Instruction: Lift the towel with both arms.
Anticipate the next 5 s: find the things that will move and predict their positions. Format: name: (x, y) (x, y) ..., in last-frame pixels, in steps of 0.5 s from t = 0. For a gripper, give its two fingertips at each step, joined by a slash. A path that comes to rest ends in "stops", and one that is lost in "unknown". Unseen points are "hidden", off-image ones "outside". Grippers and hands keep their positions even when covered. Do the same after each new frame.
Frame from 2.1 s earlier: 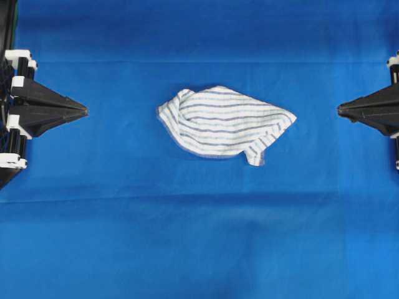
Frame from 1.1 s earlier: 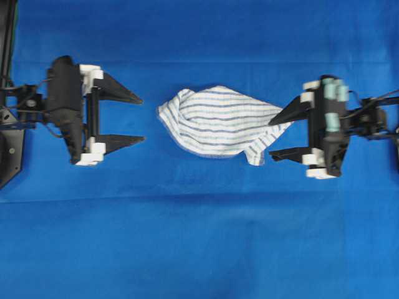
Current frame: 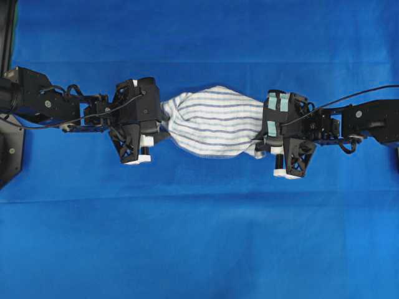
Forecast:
white towel with blue stripes: (221, 122) (213, 108) (206, 94) (198, 85) (198, 85) (203, 101) (208, 121) (208, 121) (207, 121) (206, 119) (205, 118)
robot's left gripper: (172, 119)/(173, 138) (168, 122)/(168, 124) (149, 94)/(149, 97) (130, 59)/(130, 63) (129, 53)/(129, 58) (125, 28)/(126, 94) (160, 80)/(160, 133) (172, 126)/(170, 168) (179, 137)/(176, 176) (176, 141)/(176, 154) (171, 138)/(171, 142)
robot's right gripper: (255, 154)/(257, 135) (253, 144)/(254, 131) (263, 107)/(265, 90) (279, 61)/(281, 41) (281, 52)/(283, 30) (278, 72)/(285, 12) (260, 112)/(266, 66) (249, 139)/(255, 102) (244, 152)/(250, 119) (246, 145)/(249, 126) (247, 141)/(249, 129)

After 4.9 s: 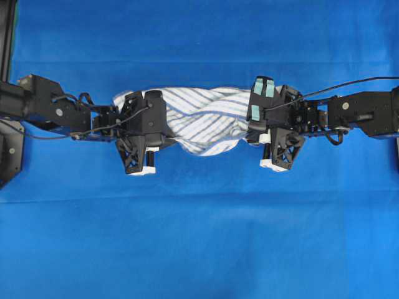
white towel with blue stripes: (206, 118) (200, 117) (221, 100) (224, 75) (229, 70) (232, 92) (233, 108) stops
robot's left gripper: (171, 140)/(171, 144) (166, 122)/(166, 127) (158, 94)/(158, 100) (139, 57)/(139, 63) (142, 58)/(142, 66) (140, 26)/(139, 92) (170, 77)/(170, 126) (186, 108)/(185, 148) (188, 117)/(188, 153) (184, 128)/(184, 144) (180, 130)/(180, 134)
robot's right gripper: (247, 142)/(249, 130) (248, 121)/(250, 108) (263, 76)/(266, 60) (288, 32)/(292, 12) (281, 35)/(286, 15) (272, 55)/outside (266, 104)/(275, 59) (259, 135)/(266, 97) (252, 146)/(259, 112) (255, 139)/(259, 119) (258, 133)/(261, 122)

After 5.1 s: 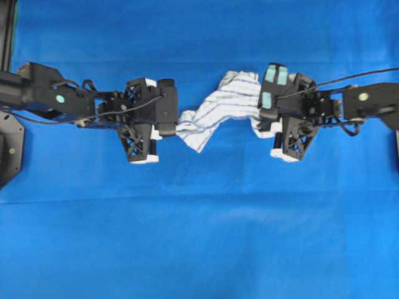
white towel with blue stripes: (229, 109) (214, 88) (200, 68) (194, 54) (197, 77) (204, 118) (204, 118) (204, 118) (204, 117) (204, 115) (200, 107)
robot's left gripper: (177, 127)/(177, 131) (158, 105)/(158, 110) (136, 70)/(136, 76) (120, 50)/(121, 57) (116, 19)/(120, 81) (132, 56)/(131, 114) (154, 122)/(148, 169) (165, 142)/(160, 183) (166, 146)/(162, 184) (161, 157)/(161, 161) (160, 144)/(159, 149)
robot's right gripper: (258, 130)/(261, 119) (264, 94)/(268, 80) (276, 37)/(281, 20) (281, 11)/outside (272, 34)/outside (257, 74)/(269, 18) (242, 140)/(248, 97) (239, 165)/(243, 128) (234, 166)/(238, 130) (231, 140)/(233, 129) (236, 124)/(238, 112)

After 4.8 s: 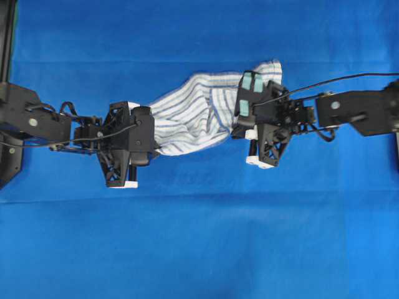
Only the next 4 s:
white towel with blue stripes: (203, 113) (194, 97) (189, 78) (189, 53) (184, 105) (184, 119) stops
robot's left gripper: (160, 155)/(159, 159) (157, 116)/(157, 121) (139, 47)/(139, 54) (130, 30)/(131, 38) (127, 5)/(130, 62) (139, 24)/(143, 83) (148, 57)/(153, 106) (155, 84)/(159, 125) (159, 101)/(163, 138)
robot's right gripper: (232, 136)/(234, 125) (246, 96)/(249, 82) (260, 30)/(265, 11) (266, 5)/outside (260, 24)/outside (257, 48)/outside (255, 91)/(263, 43) (251, 114)/(258, 75) (235, 133)/(240, 98)

